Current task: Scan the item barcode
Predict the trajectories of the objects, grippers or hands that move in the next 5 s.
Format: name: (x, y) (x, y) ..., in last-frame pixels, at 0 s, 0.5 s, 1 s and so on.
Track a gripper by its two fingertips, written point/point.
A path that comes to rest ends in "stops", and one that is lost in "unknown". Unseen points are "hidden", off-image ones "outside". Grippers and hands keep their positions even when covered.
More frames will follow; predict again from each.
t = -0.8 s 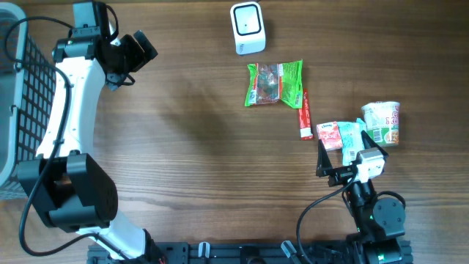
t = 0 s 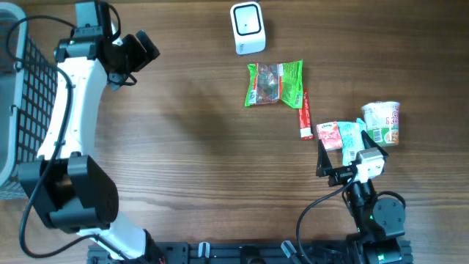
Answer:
robot's left gripper: (127, 72)/(156, 51) (81, 54)/(121, 33) (85, 173)/(126, 154) (68, 157)/(109, 153) (86, 130)/(124, 132) (115, 136)/(148, 131) (117, 141)/(156, 139) stops

